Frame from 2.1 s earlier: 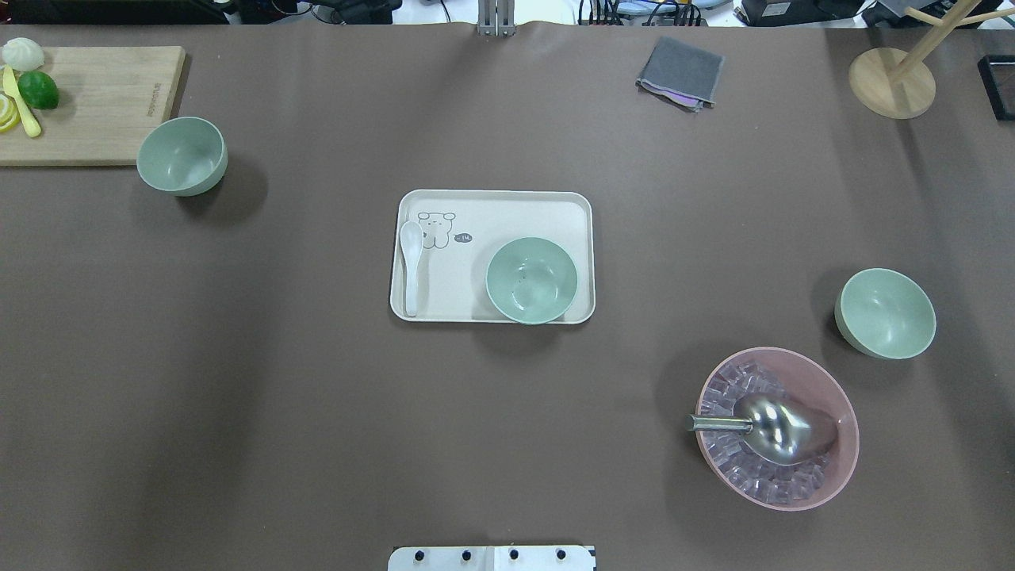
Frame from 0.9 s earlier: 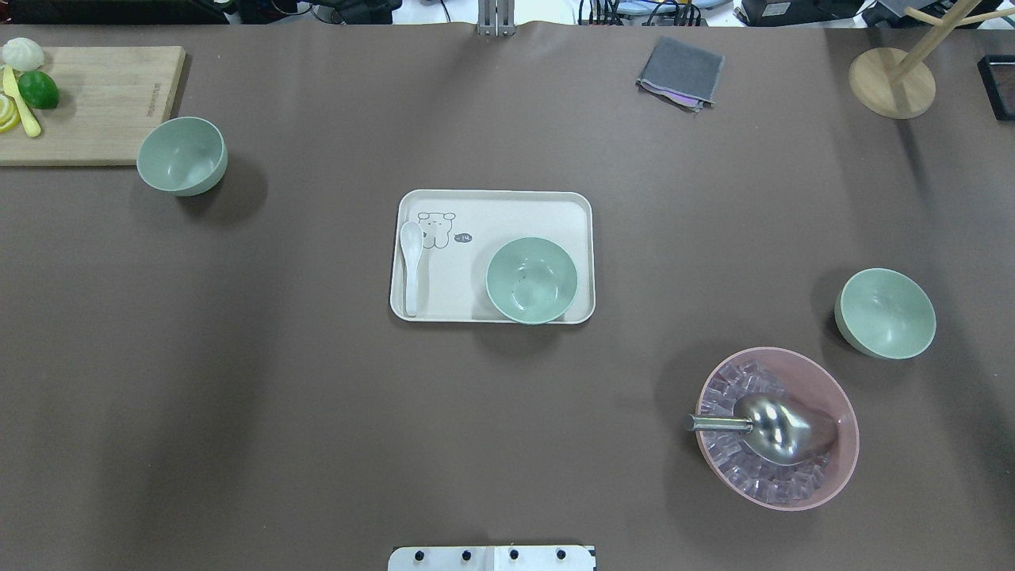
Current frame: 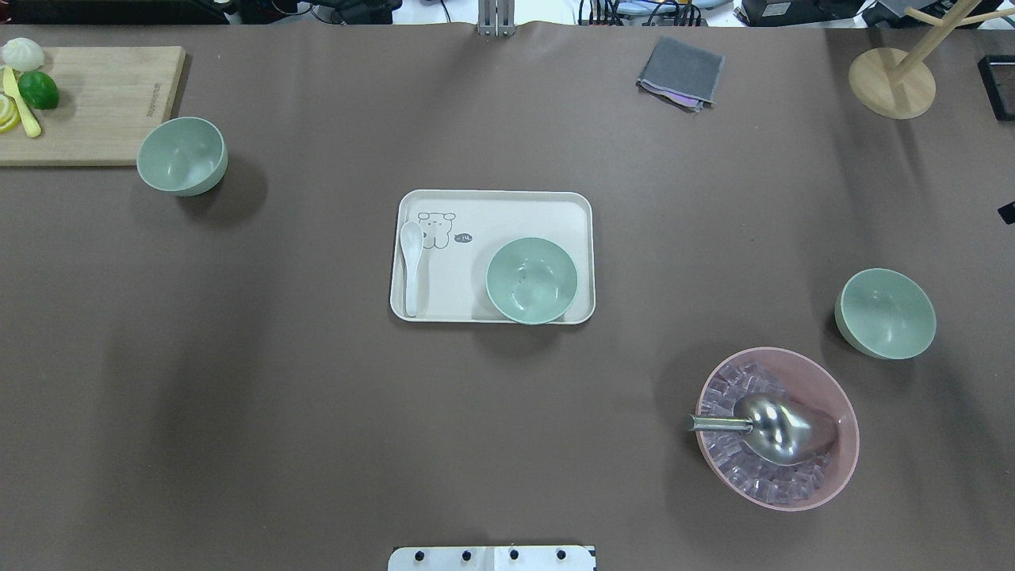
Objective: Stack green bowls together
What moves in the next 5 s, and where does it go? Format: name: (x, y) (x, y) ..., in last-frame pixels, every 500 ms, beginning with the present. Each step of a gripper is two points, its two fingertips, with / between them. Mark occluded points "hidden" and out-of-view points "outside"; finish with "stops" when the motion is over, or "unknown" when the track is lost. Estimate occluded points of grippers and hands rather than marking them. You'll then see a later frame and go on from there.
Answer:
robot's left gripper: outside (8, 142)/(55, 153) (89, 141)/(141, 144) (120, 154)/(163, 160) (122, 157)/(158, 162) (135, 157)/(149, 159) stops
robot's right gripper: (1010, 215)/outside (962, 208)/outside (923, 197)/(980, 182) (915, 200)/(971, 186) stops

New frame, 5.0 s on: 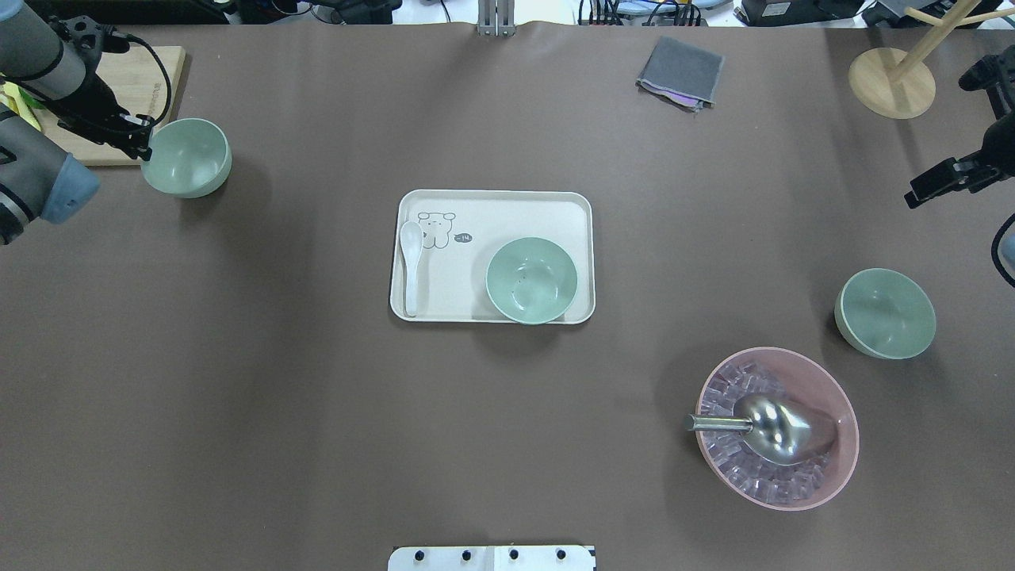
green bowl: (186, 157) (186, 157) (195, 157) (220, 140) (301, 147) (393, 166) (465, 191) (520, 229) (531, 248) (534, 267) (534, 274)
robot's left gripper: (137, 154)/(148, 155) (142, 155)/(151, 156) (150, 153)/(152, 153) (175, 139)/(178, 139) (253, 153)/(256, 152) (354, 181)/(357, 180) (436, 216)/(439, 214) (476, 251)/(479, 250) (483, 267)/(485, 265) (485, 285)/(487, 284) (486, 292)/(489, 290)

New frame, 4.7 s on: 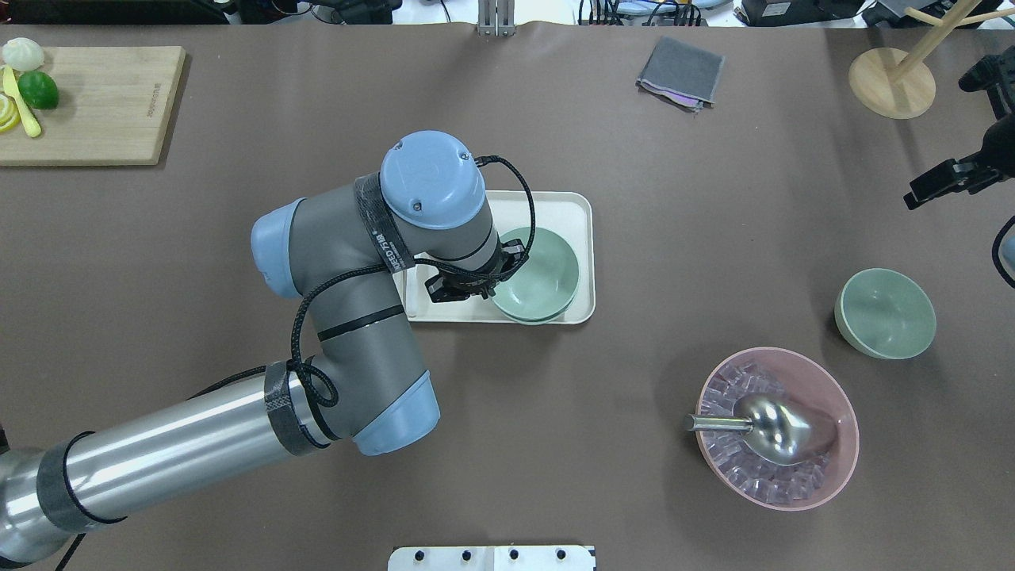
robot's left gripper: (485, 289)/(488, 288) (489, 291)/(491, 290) (489, 293)/(492, 291) (492, 294)/(495, 293) (494, 294)/(496, 292) (493, 294)/(497, 292) (463, 286)/(515, 266) (342, 259)/(408, 244) (193, 225)/(260, 224) (124, 218)/(193, 221) (122, 218)/(191, 220)
robot's right gripper: (910, 202)/(967, 187) (910, 201)/(966, 187) (910, 201)/(966, 186) (910, 201)/(966, 186) (910, 201)/(966, 187) (910, 201)/(966, 187) (910, 202)/(967, 187) (913, 216)/(971, 207) (920, 264)/(976, 259) (907, 297)/(962, 292) (911, 306)/(947, 302)

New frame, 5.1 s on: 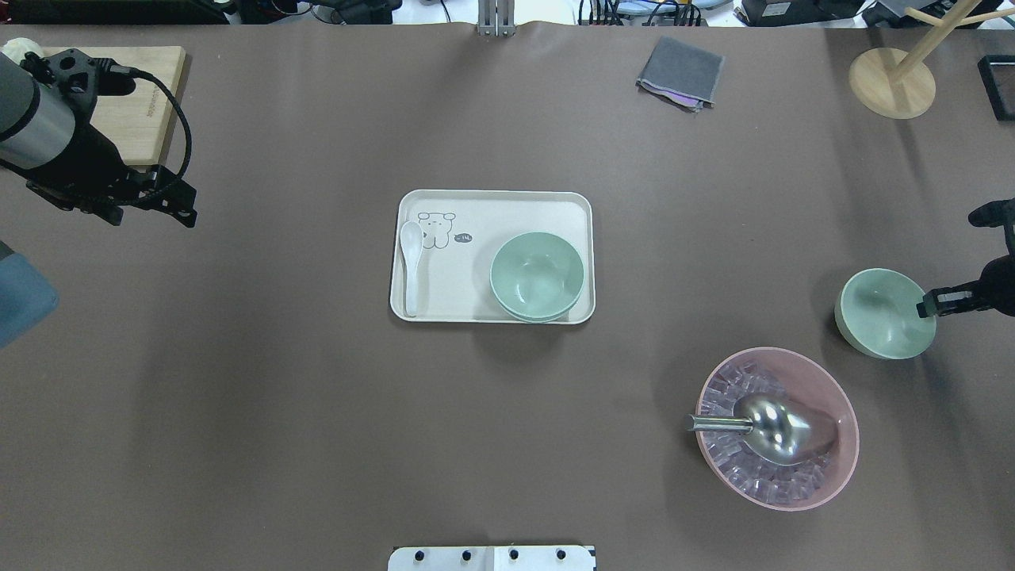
green bowl: (885, 314) (883, 316) (849, 280) (813, 238) (736, 195) (640, 189) (579, 231) (553, 256) (545, 265) (544, 271) (543, 274)
robot's left gripper: (122, 217)/(191, 220) (125, 216)/(193, 219) (96, 197)/(164, 201) outside/(6, 194) outside outside outside outside stops
robot's right gripper: (915, 307)/(942, 305) (923, 309)/(926, 309) (895, 284)/(897, 284) (847, 225)/(850, 225) (781, 176)/(784, 176) (689, 185)/(691, 185) (629, 236)/(632, 237) (602, 260)/(604, 260) (593, 269)/(596, 269) (593, 274)/(595, 275) (590, 276)/(593, 277)

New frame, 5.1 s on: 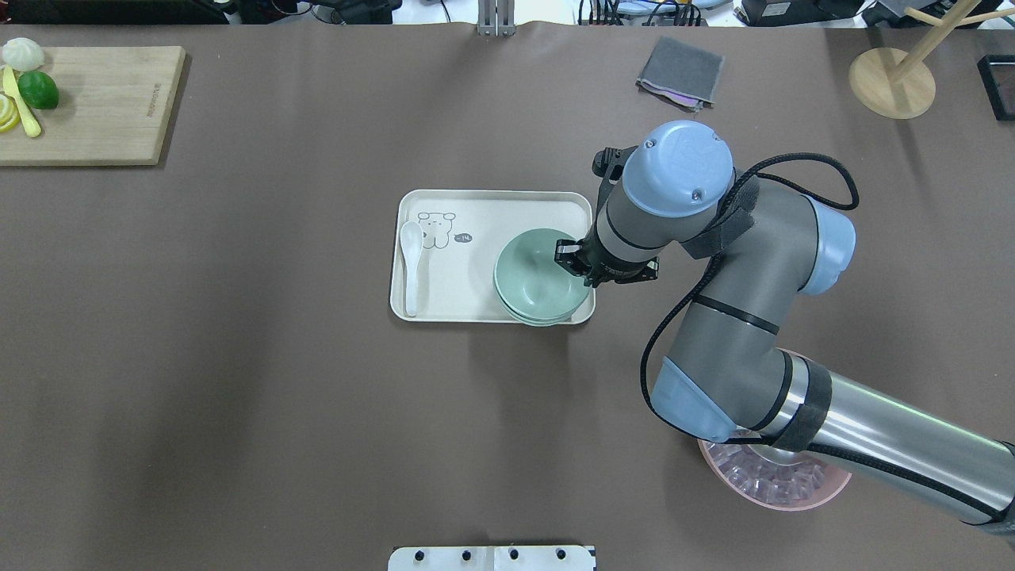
robot's right gripper: (590, 276)/(592, 277) (586, 275)/(589, 276) (587, 275)/(590, 276) (587, 275)/(590, 275) (584, 274)/(587, 274) (584, 275)/(587, 275) (585, 276)/(587, 276) (585, 274)/(588, 275) (578, 269)/(600, 271) (566, 254)/(625, 259) (616, 206)/(677, 210)

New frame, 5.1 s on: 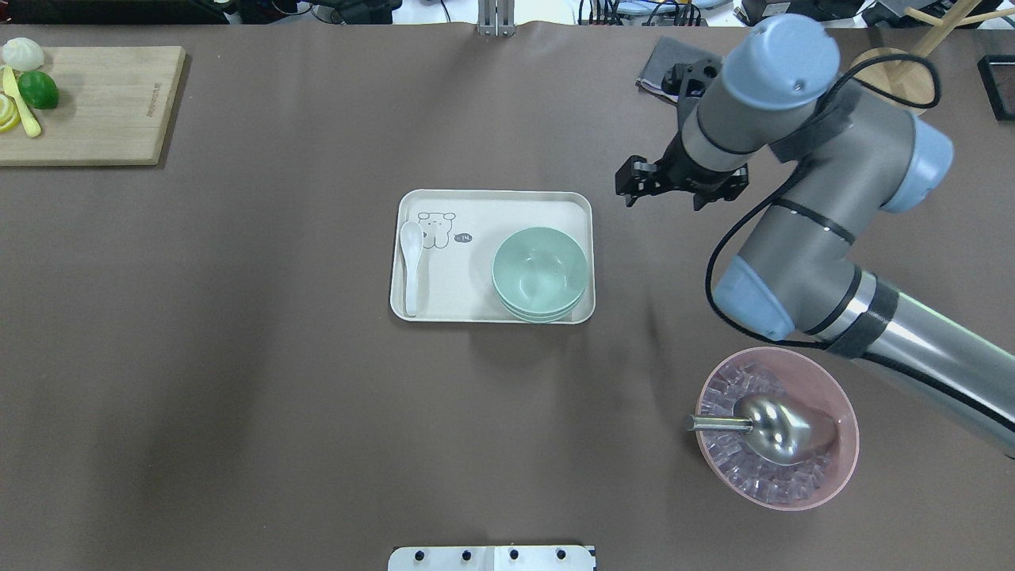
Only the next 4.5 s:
robot's right gripper: (636, 197)/(697, 201) (795, 170)/(856, 168) (998, 201)/outside outside outside outside outside outside stops

